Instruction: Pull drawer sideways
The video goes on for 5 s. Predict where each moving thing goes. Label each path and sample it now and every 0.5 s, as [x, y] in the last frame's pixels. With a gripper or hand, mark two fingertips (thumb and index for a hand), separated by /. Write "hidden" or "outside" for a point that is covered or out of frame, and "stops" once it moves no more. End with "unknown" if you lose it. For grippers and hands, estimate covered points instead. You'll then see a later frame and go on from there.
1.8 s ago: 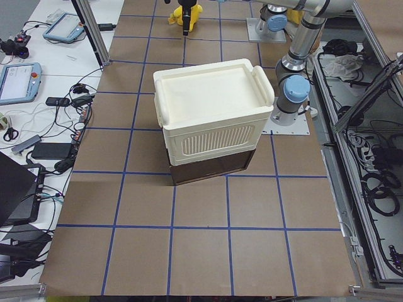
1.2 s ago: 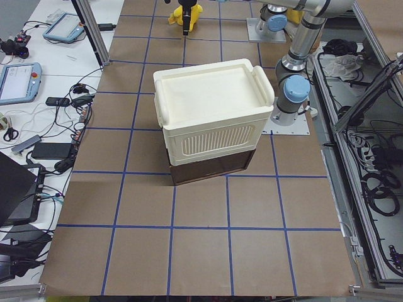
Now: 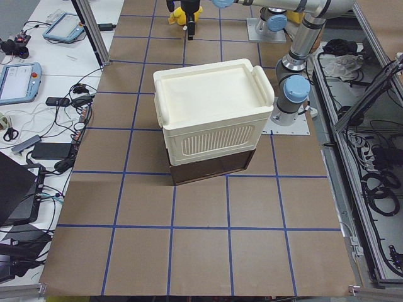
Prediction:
black robot gripper: [190, 40]/[191, 37] [189, 54]/[190, 51] [188, 68]/[189, 64] [187, 80]/[187, 77] [185, 91]/[186, 87] [184, 100]/[185, 96] [184, 104]/[185, 100] [184, 108]/[186, 104] [185, 110]/[186, 107] stops

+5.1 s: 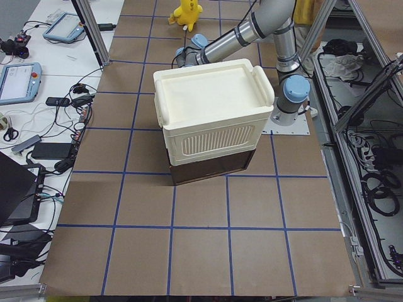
black robot gripper: [188, 111]/[189, 108] [188, 110]/[189, 106] [189, 109]/[190, 105] [189, 108]/[191, 104] [190, 106]/[191, 102] [190, 105]/[192, 101] [191, 103]/[192, 99] [192, 101]/[193, 98] [192, 100]/[193, 96] stops
human hand: outside [322, 50]/[324, 53] outside outside outside outside outside [346, 79]/[348, 83] [347, 77]/[349, 81] [349, 74]/[352, 79] [350, 69]/[353, 74]

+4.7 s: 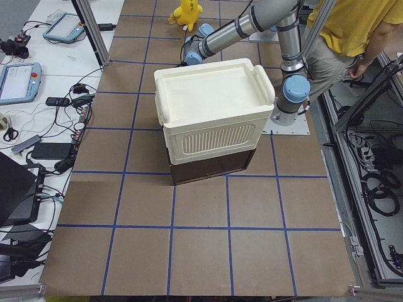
black robot gripper: [193, 99]/[194, 95] [193, 98]/[194, 94] [192, 98]/[194, 94] [192, 97]/[193, 94] [191, 97]/[192, 93] [191, 96]/[192, 92] [191, 93]/[192, 89] [190, 83]/[191, 79] [188, 73]/[190, 69] [189, 62]/[190, 58] [191, 51]/[192, 47]
human hand: [350, 72]/[353, 77] [350, 67]/[353, 72] [349, 64]/[353, 69] outside [348, 35]/[350, 40] [347, 54]/[349, 59] [346, 69]/[348, 74] [343, 67]/[346, 71] [340, 64]/[343, 68] [339, 62]/[342, 66] outside

